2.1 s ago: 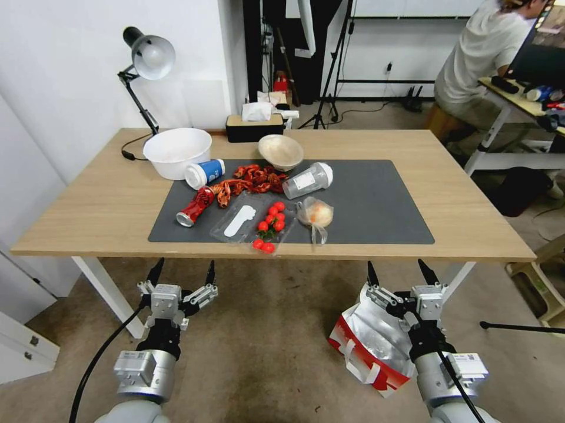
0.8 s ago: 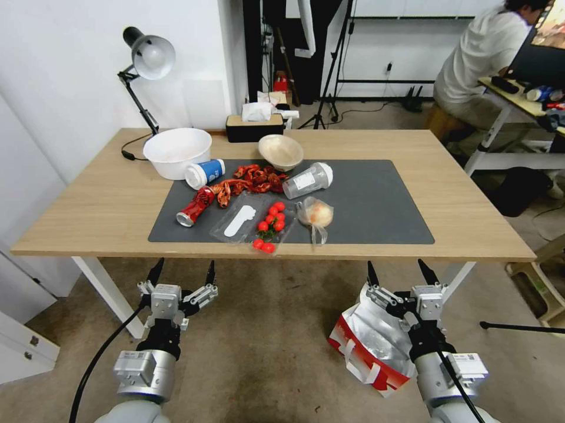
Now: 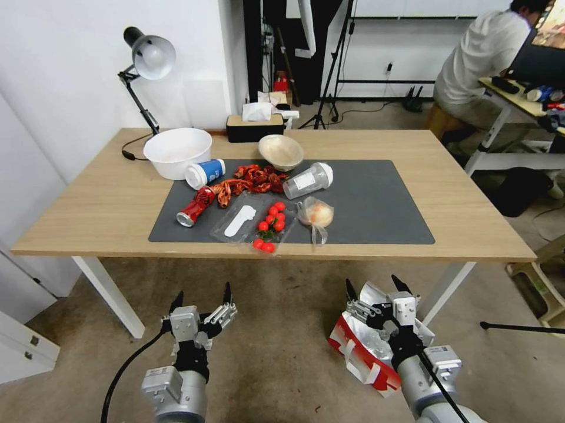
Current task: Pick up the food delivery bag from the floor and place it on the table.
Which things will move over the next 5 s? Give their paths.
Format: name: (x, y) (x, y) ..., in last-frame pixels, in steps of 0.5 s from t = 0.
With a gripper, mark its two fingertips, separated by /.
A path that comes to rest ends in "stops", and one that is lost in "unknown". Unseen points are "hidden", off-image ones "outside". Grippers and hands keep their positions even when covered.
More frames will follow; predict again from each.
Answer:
red and white food delivery bag: (378, 342) (378, 342) (378, 341) (380, 339) (383, 337) (385, 334) (387, 332) (390, 329) (392, 327) (394, 324) (397, 321)
robot's left gripper: (186, 293)/(230, 284) (183, 283)/(227, 275) (180, 286)/(223, 277) (180, 285)/(224, 277) (180, 285)/(223, 277) (180, 286)/(223, 278) stops

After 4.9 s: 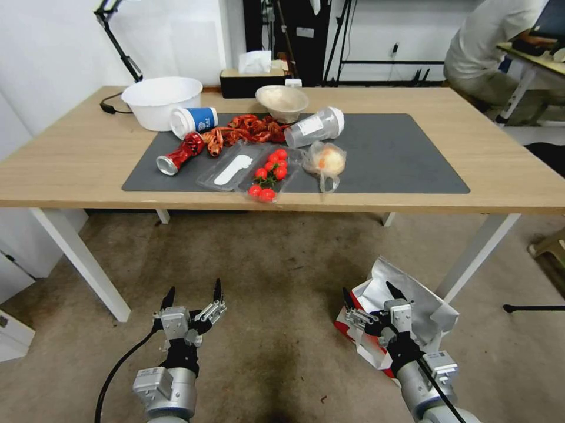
red and white food delivery bag: (396, 322) (398, 319) (401, 316) (403, 314) (406, 311) (408, 308) (411, 305) (413, 301) (415, 299) stops

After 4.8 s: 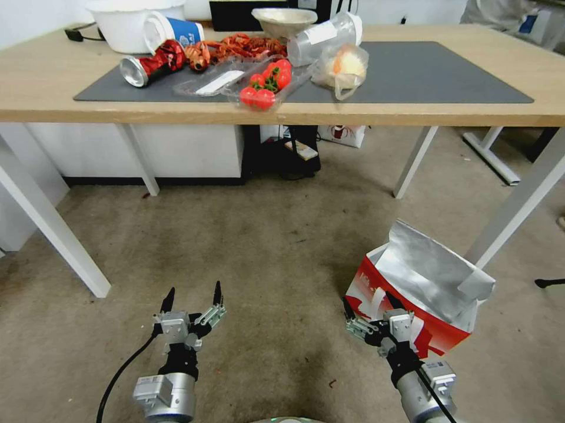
red and white food delivery bag: (418, 296) (418, 296) (418, 296) (418, 296) (418, 296) (418, 296) (416, 296) (412, 297) (411, 297) (415, 296) (433, 324)
robot's right gripper: (386, 293)/(345, 299) (387, 282)/(346, 292) (435, 248)/(397, 262) (449, 241)/(422, 263) (454, 240)/(430, 262) (459, 245)/(437, 267) (454, 256)/(435, 278) (437, 266)/(428, 279) (432, 272)/(432, 272) (434, 267)/(434, 267) (437, 287)/(437, 287)

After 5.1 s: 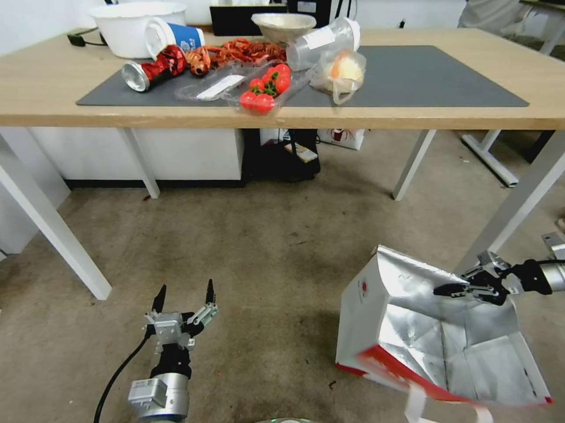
red and white food delivery bag: (437, 331) (425, 346) (418, 355) (417, 359) (416, 363) stops
robot's right gripper: (436, 291)/(436, 291) (419, 304)/(419, 304) (417, 308)/(417, 309) (415, 313)/(415, 313) stops

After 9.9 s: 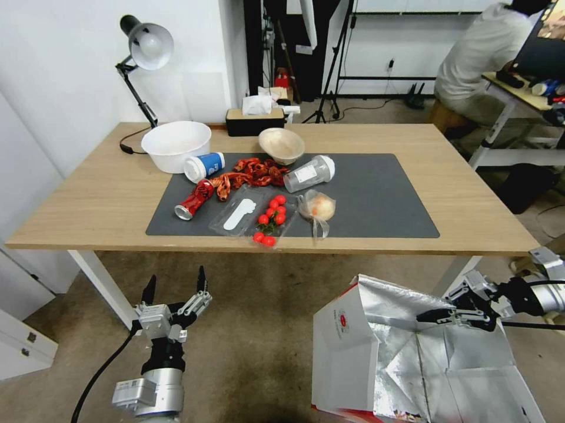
red and white food delivery bag: (421, 368) (422, 357) (424, 304) (427, 225) (418, 151) (433, 116) (432, 121) (426, 133) (420, 145) (431, 146) (433, 147)
robot's left gripper: (157, 276)/(203, 267) (158, 277)/(203, 268) (153, 277)/(199, 268) (150, 282)/(197, 272) (149, 283)/(196, 273) (151, 283)/(197, 273) (150, 281)/(197, 272) stops
robot's right gripper: (420, 319)/(420, 319) (424, 310)/(424, 310) (440, 261)/(440, 261) (455, 194)/(455, 195) (450, 140)/(450, 140) (471, 114)/(471, 114) (467, 127)/(467, 127) (461, 138)/(461, 138) (462, 148)/(461, 148) (473, 138)/(473, 138) (470, 141)/(470, 141)

